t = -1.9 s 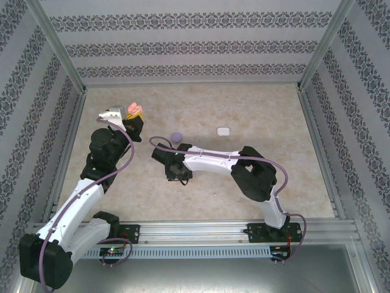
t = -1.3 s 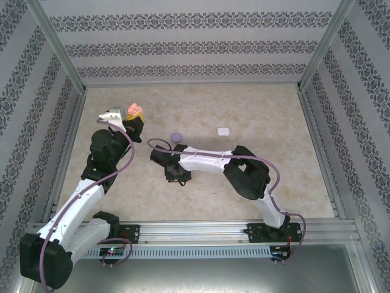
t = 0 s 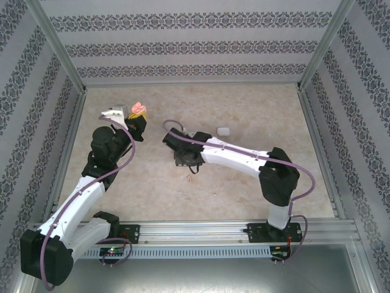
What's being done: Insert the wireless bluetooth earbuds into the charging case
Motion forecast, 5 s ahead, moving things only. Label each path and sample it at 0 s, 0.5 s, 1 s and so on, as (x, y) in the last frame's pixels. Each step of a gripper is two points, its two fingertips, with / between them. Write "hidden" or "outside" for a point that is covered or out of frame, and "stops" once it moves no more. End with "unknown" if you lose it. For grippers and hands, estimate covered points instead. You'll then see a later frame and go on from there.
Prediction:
pink charging case: (138, 109) (158, 111) (187, 115) (207, 116) stops
robot's left gripper: (141, 113)/(143, 113) (160, 120)/(162, 121) (193, 127)/(194, 129) (207, 119)/(208, 122) (211, 120)/(212, 122) (211, 120)/(212, 122) (211, 120)/(212, 122) (211, 121)/(212, 124) stops
robot's right gripper: (184, 159)/(188, 159) (209, 129)/(213, 130) (214, 112)/(219, 112) (210, 112)/(215, 110) (208, 114)/(213, 112) (210, 113)/(214, 111) (210, 114)/(214, 113) (209, 114)/(213, 113) (209, 115)/(213, 114) (206, 118)/(209, 116) (202, 120)/(211, 115)

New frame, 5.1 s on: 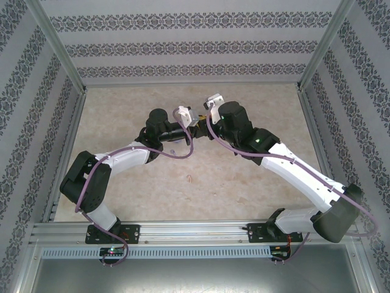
pink charging case: (208, 117) hidden hidden hidden (163, 108) (157, 106) stops
robot's left gripper: (211, 123)/(212, 125) (213, 123)/(214, 125) (200, 121)/(202, 124) (178, 116)/(180, 118) (164, 111)/(166, 112) (157, 109)/(160, 110) stops
robot's right gripper: (202, 120)/(211, 115) (207, 108)/(222, 106) (222, 123)/(237, 126) (209, 161)/(219, 162) (188, 172)/(197, 170) (185, 177)/(193, 175) (187, 177)/(194, 175) (189, 176)/(193, 175) (188, 175)/(192, 174) (190, 179)/(198, 175) (191, 173)/(200, 173)

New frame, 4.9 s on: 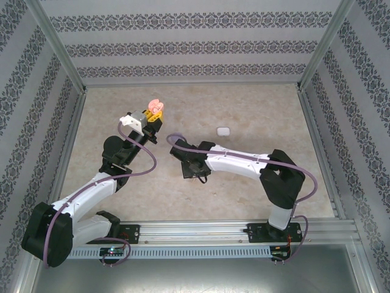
pink charging case: (155, 106) (156, 107) (157, 107) (157, 107) (157, 107) (162, 110) (180, 114) (192, 117) (194, 116) (197, 116) (199, 116)
pink earbud: (155, 110) (155, 110) (156, 110) (156, 110) (156, 110) (161, 114) (178, 117) (188, 119) hidden hidden hidden
robot's left gripper: (157, 110)/(160, 111) (157, 110)/(160, 111) (158, 110)/(160, 111) (158, 110)/(160, 111) (158, 110)/(160, 111) (164, 113)/(166, 115) (179, 120)/(181, 122) (196, 118)/(197, 120) (200, 119)/(201, 121) stops
robot's right gripper: (189, 173)/(199, 172) (193, 174)/(201, 177) (191, 175)/(199, 178) (192, 176)/(198, 178) (193, 176)/(197, 177) (205, 149)/(209, 150) (207, 107)/(212, 108) (201, 109)/(206, 108) (202, 108)/(206, 106) (201, 111)/(205, 110) (200, 111)/(204, 110)

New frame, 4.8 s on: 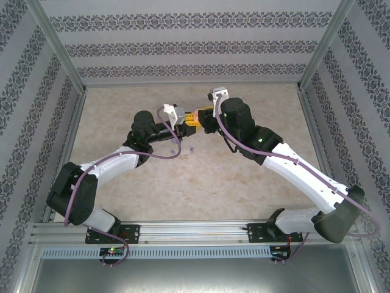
pink charging case: (199, 116) (199, 116) (199, 116) (200, 116) (200, 116) (202, 117) (204, 120) (209, 125) (221, 125) (234, 127) (243, 133)
robot's left gripper: (201, 119)/(202, 122) (201, 119)/(202, 122) (201, 119)/(202, 122) (201, 121)/(202, 123) (202, 119)/(203, 122) (202, 119)/(203, 122) (204, 123)/(205, 126) (209, 127)/(210, 130) (213, 127)/(214, 129) (233, 127)/(234, 129) (243, 138)/(244, 138)
robot's right gripper: (201, 111)/(205, 110) (201, 113)/(204, 112) (199, 115)/(203, 114) (197, 117)/(205, 114) (197, 115)/(213, 111) (204, 108)/(221, 107) (218, 98)/(218, 98) (207, 111)/(207, 111) (232, 119)/(236, 121) (259, 137)/(267, 143) (262, 136)/(270, 142)

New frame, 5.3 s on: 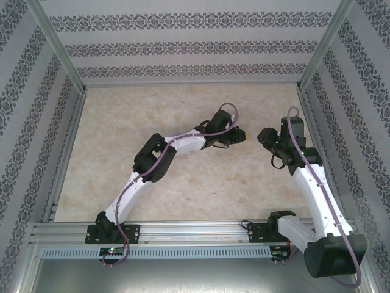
robot's left gripper: (243, 138)/(245, 138) (240, 138)/(244, 137) (234, 143)/(242, 142) (232, 139)/(241, 139) (230, 125)/(241, 126) (204, 118)/(219, 123) (155, 119)/(177, 119) (127, 130)/(146, 119) (127, 130)/(144, 119) stops
robot's right gripper: (263, 135)/(270, 141) (263, 135)/(270, 141) (261, 134)/(271, 142) (262, 131)/(275, 142) (263, 130)/(275, 142) (249, 135)/(262, 144) (211, 128)/(226, 133) (181, 128)/(195, 129) (171, 132)/(186, 132) (171, 135)/(184, 135) (171, 139)/(183, 138)

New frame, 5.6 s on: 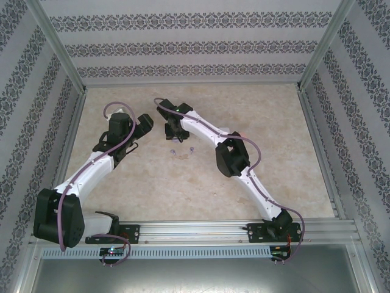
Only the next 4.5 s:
purple charging case: (176, 137) (203, 125) (209, 127) (207, 129) (205, 129) hidden hidden hidden (204, 126) (207, 123)
robot's left gripper: (131, 130)/(148, 120) (154, 131)/(167, 124) (184, 133)/(193, 131) (194, 132)/(200, 131) (198, 130)/(203, 129) (200, 129)/(203, 128) (201, 126)/(202, 125) (201, 125)/(202, 125) (202, 127)/(204, 127) (205, 121)/(207, 121)
robot's right gripper: (173, 137)/(182, 137) (202, 116)/(210, 120) (210, 125)/(215, 133) (202, 123)/(207, 131) (201, 123)/(205, 131) (200, 123)/(204, 131) (200, 121)/(203, 130) (200, 117)/(205, 131) (218, 102)/(227, 116) (216, 121)/(228, 124)

